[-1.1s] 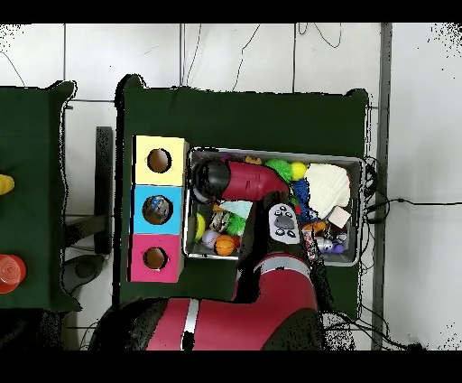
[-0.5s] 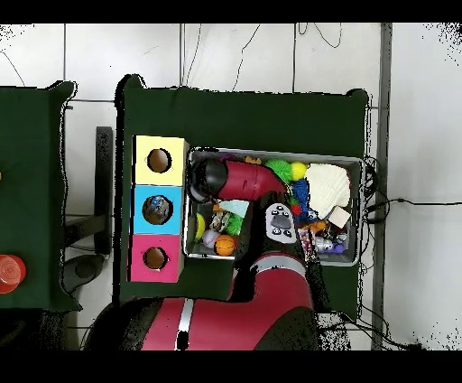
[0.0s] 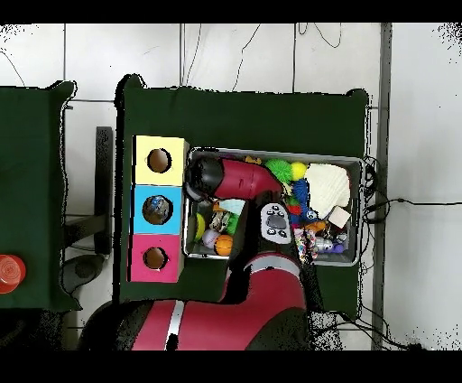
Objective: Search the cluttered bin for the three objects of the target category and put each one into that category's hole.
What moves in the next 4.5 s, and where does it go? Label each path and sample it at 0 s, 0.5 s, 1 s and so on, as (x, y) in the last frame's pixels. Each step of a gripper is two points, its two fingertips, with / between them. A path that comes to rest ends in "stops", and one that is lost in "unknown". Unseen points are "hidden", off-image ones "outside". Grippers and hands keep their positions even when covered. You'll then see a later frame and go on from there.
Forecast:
gripper: (207, 182)/(216, 192) (204, 181)/(212, 191) (206, 184)/(214, 193) (205, 194)/(214, 203) (200, 205)/(208, 215) (200, 203)/(206, 210) (205, 203)/(205, 203) (211, 183)/(211, 183) (209, 174)/(218, 184) (207, 179)/(215, 189)

